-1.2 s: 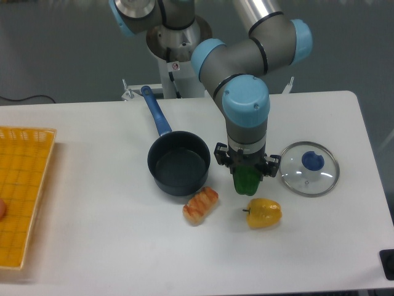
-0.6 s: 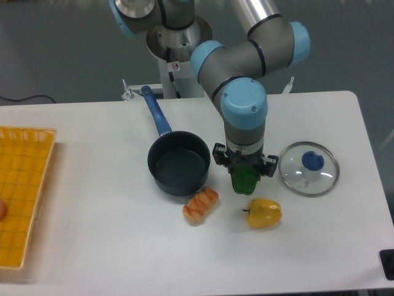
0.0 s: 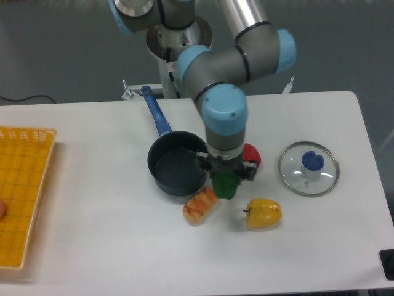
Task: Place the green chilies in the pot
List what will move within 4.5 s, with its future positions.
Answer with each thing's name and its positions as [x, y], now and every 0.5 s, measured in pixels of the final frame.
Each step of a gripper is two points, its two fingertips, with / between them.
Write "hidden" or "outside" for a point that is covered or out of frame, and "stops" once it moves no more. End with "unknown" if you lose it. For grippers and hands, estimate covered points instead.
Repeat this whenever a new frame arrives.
green bell pepper: [225, 184] [195, 176] [188, 171] [181, 166] [175, 163] [173, 164] [174, 164] [174, 163] [174, 163] [180, 169]
gripper: [237, 181]/[217, 177] [207, 173]/[188, 167] [187, 165]/[169, 158] [183, 162]/[165, 154] [186, 160]/[169, 152] [182, 161]/[165, 153] [183, 161]/[166, 153] [184, 160]/[167, 152] [184, 160]/[166, 152] [188, 163]/[161, 150]

